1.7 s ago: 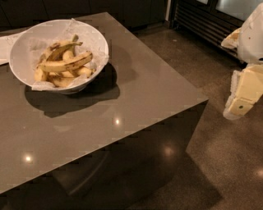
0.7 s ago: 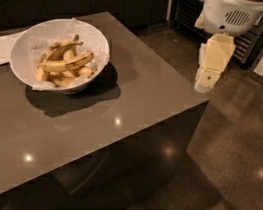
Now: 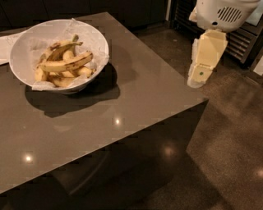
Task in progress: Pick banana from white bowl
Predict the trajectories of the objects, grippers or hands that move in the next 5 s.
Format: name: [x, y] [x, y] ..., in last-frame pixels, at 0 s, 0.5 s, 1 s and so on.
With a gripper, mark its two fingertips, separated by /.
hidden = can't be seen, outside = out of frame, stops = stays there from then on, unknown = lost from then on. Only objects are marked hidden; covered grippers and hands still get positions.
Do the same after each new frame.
robot gripper: [194, 85]/[191, 19] [175, 70]/[170, 6] [164, 63]/[160, 1] [157, 59]/[157, 0] [145, 53]/[145, 0] [133, 53]/[128, 1] [123, 52]/[116, 1] [111, 50]/[102, 4] [99, 46]/[89, 14] [93, 46]/[83, 23] [91, 51]/[81, 30]

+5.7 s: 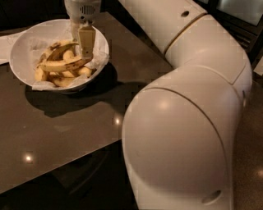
yellow banana with brown spots: [67, 64] [67, 64] [67, 64] [67, 64] [67, 64] [67, 62] [69, 59] [67, 58] [69, 55] [73, 52] [81, 50]
robot gripper: [87, 59]/[76, 41] [83, 63]/[73, 45] [79, 67]/[69, 49] [77, 70]/[69, 52] [75, 73]/[68, 55] [75, 70]/[70, 57] [76, 67]/[72, 55] [74, 66]/[70, 54] [75, 64]/[72, 51] [78, 62]/[75, 49] [85, 61]/[83, 47]

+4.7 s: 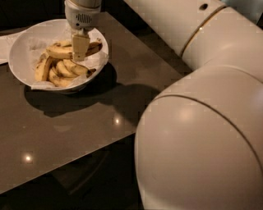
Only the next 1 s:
yellow banana with brown spots: [74, 50] [88, 52] [108, 59]
robot gripper: [78, 61]/[76, 48] [90, 63]/[88, 50] [105, 71]/[105, 57]

